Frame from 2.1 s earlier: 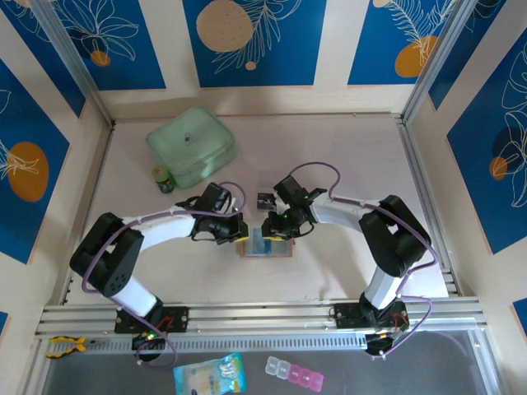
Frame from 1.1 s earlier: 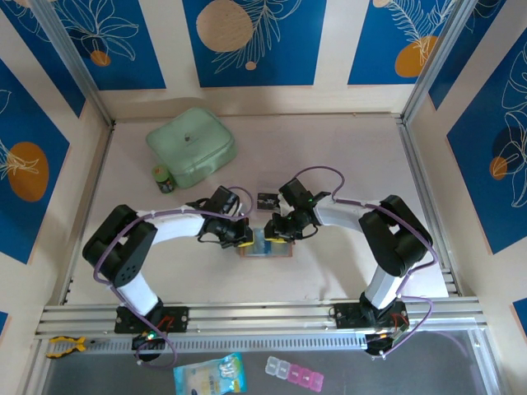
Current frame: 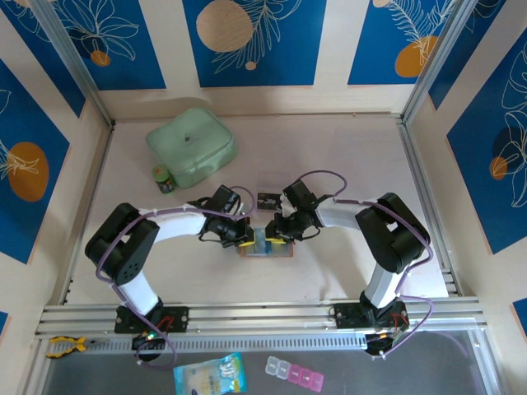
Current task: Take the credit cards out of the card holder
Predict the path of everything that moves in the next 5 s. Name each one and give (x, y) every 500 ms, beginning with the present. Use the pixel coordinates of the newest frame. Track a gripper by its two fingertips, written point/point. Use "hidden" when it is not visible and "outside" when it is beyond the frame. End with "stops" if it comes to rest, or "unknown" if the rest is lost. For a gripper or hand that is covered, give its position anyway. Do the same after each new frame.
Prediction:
blue credit card: (259, 242) (259, 241) (265, 240) (272, 241) (277, 230) (288, 215) (285, 197) (280, 183) (275, 182) stops
robot's left gripper: (255, 240)/(255, 240) (254, 240)/(254, 240) (254, 240)/(254, 240) (254, 239)/(255, 239) (254, 238)/(255, 238) (254, 240)/(254, 240) (251, 238)/(252, 238) (250, 233)/(252, 233) (248, 230)/(251, 230) stops
robot's right gripper: (272, 231)/(277, 233) (272, 231)/(274, 232) (277, 229)/(279, 230) (283, 230)/(284, 230) (288, 220)/(289, 220) (299, 203)/(299, 203) (299, 192)/(299, 192) (292, 170)/(292, 170) (287, 174)/(287, 174) (285, 178)/(286, 177) (286, 172)/(286, 172)

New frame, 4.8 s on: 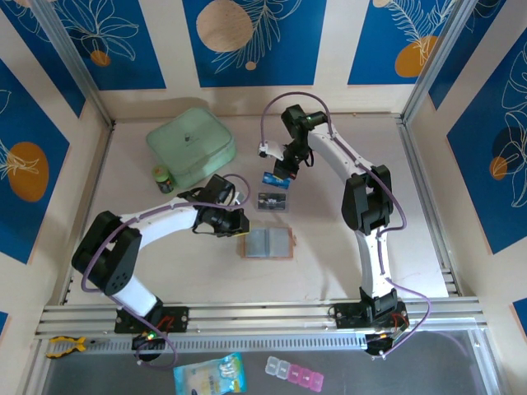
robot's left gripper: (247, 229)/(249, 228) (246, 231)/(249, 230) (244, 232)/(247, 231) (244, 232)/(247, 231) (244, 232)/(247, 231) (245, 231)/(247, 231) (243, 238)/(245, 237) (244, 242)/(245, 241) stops
robot's right gripper: (286, 172)/(286, 172) (284, 176)/(284, 176) (282, 178)/(283, 174) (285, 174)/(286, 172) (284, 176)/(287, 172) (282, 168)/(286, 164) (263, 200)/(264, 199) (269, 220)/(270, 220) (263, 228)/(271, 230) (259, 231)/(266, 233) (263, 233)/(270, 234)

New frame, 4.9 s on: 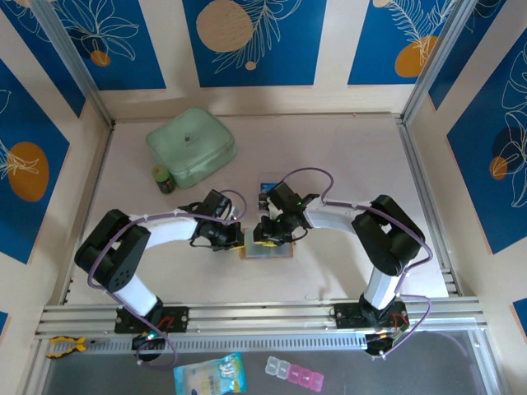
robot's left gripper: (244, 243)/(244, 243) (243, 243)/(244, 243) (242, 242)/(243, 241) (243, 234)/(247, 232) (251, 237)/(257, 235) (256, 236)/(260, 234) (254, 238)/(259, 236) (255, 238)/(259, 236) (256, 238)/(260, 237) (269, 232)/(270, 231) (276, 235)/(278, 234)
robot's right gripper: (262, 233)/(269, 234) (267, 232)/(274, 234) (270, 234)/(276, 235) (272, 235)/(275, 236) (273, 236)/(275, 237) (272, 237)/(274, 238) (273, 237)/(274, 238) (273, 237)/(274, 238) (272, 232)/(276, 234) (281, 226)/(285, 228) (287, 225)/(291, 227)

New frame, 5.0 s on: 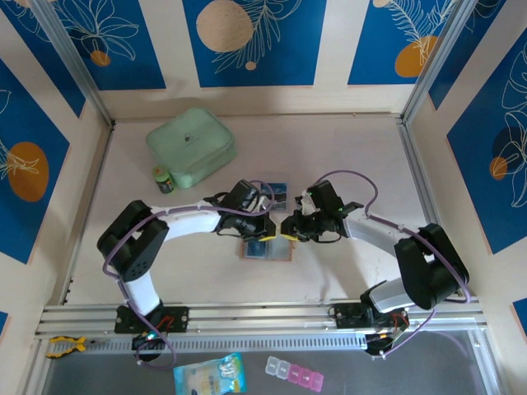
robot's left gripper: (276, 235)/(278, 234) (279, 233)/(285, 231) (271, 227)/(276, 225) (248, 238)/(252, 237) (247, 242)/(251, 241) stops
robot's right gripper: (287, 225)/(291, 227) (291, 222)/(295, 224) (289, 225)/(293, 227) (275, 229)/(279, 231) (271, 231)/(276, 233) (270, 233)/(274, 234) (268, 233)/(273, 234) (267, 234)/(271, 235) (266, 235)/(269, 236) (267, 234)/(272, 235) (271, 234)/(276, 234)

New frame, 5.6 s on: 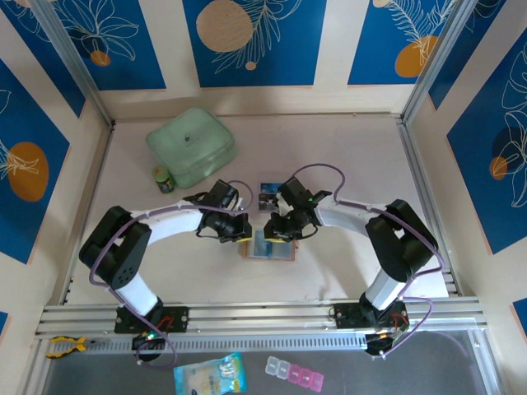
blue credit card: (263, 244) (262, 244) (262, 244) (262, 244) (263, 244) (267, 244) (272, 236) (277, 216) (282, 196) (282, 184) (277, 183)
robot's left gripper: (252, 236)/(252, 235) (256, 241)/(257, 241) (255, 243)/(256, 242) (255, 243)/(256, 243) (255, 243)/(255, 243) (255, 243)/(255, 243) (254, 243)/(255, 243) (252, 234)/(254, 233) (245, 215)/(247, 214) (244, 211)/(246, 210) (241, 208)/(243, 207)
robot's right gripper: (273, 230)/(278, 231) (276, 233)/(281, 234) (274, 233)/(280, 235) (274, 234)/(279, 236) (274, 234)/(276, 235) (280, 233)/(281, 233) (284, 231)/(285, 231) (292, 217)/(292, 217) (297, 192)/(298, 192) (295, 174)/(295, 174) (290, 174)/(290, 173)

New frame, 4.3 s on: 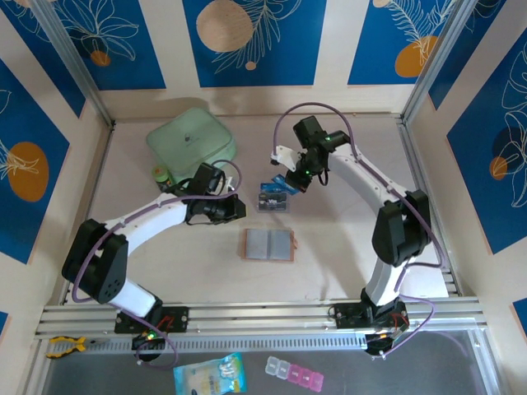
blue credit card: (285, 184) (278, 182) (278, 185) (277, 186) (275, 187) stops
robot's left gripper: (244, 213)/(247, 212) (242, 209)/(245, 208) (240, 207)/(242, 206) (239, 209)/(241, 208) (238, 210)/(240, 209) (238, 210)/(240, 209) (243, 217)/(245, 216) (249, 238)/(250, 238) (249, 244)/(249, 244) stops
robot's right gripper: (299, 176)/(299, 176) (290, 174)/(290, 173) (290, 176)/(290, 176) (289, 172)/(289, 172) (288, 176)/(288, 176) (288, 179)/(289, 176) (284, 185)/(286, 183) (287, 201)/(287, 201) (282, 205)/(282, 205) (268, 223)/(273, 224) (264, 232)/(270, 233)

